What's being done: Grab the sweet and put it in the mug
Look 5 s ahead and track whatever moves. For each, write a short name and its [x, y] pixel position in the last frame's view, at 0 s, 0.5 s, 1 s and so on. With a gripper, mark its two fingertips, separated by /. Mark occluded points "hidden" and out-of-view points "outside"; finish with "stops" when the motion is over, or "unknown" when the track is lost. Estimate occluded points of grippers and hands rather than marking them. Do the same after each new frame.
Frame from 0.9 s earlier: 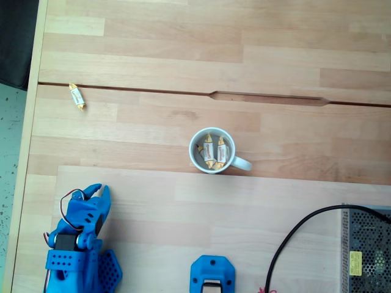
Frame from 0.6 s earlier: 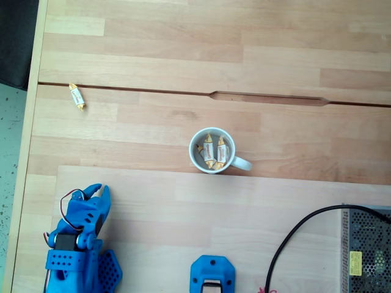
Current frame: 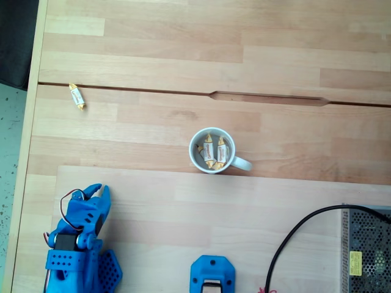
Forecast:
gripper: [107, 186]/[105, 185] [107, 186]/[105, 185] [107, 186]/[105, 186] [101, 164]/[99, 163] [97, 131]/[94, 130] [98, 105]/[96, 105] [73, 97]/[55, 98] [77, 102]/[59, 103] [86, 97]/[68, 97] [88, 91]/[70, 91] [91, 96]/[74, 96]

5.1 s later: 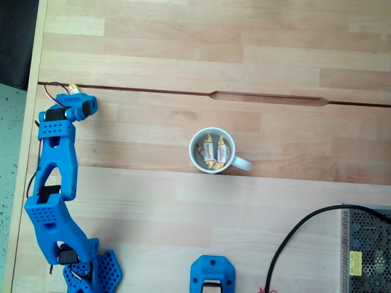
white and gold wrapped sweet: [77, 97] [77, 97] [84, 92] [111, 67] [178, 112] [200, 150] [209, 146] stops
gripper: [92, 97]/[75, 97] [92, 98]/[77, 98] [92, 96]/[88, 96] [100, 52]/[96, 51] [221, 121]/[218, 117] [202, 153]/[200, 150] [202, 153]/[191, 138] [145, 146]/[140, 141] [91, 174]/[88, 173] [92, 181]/[90, 181] [94, 189]/[92, 189]

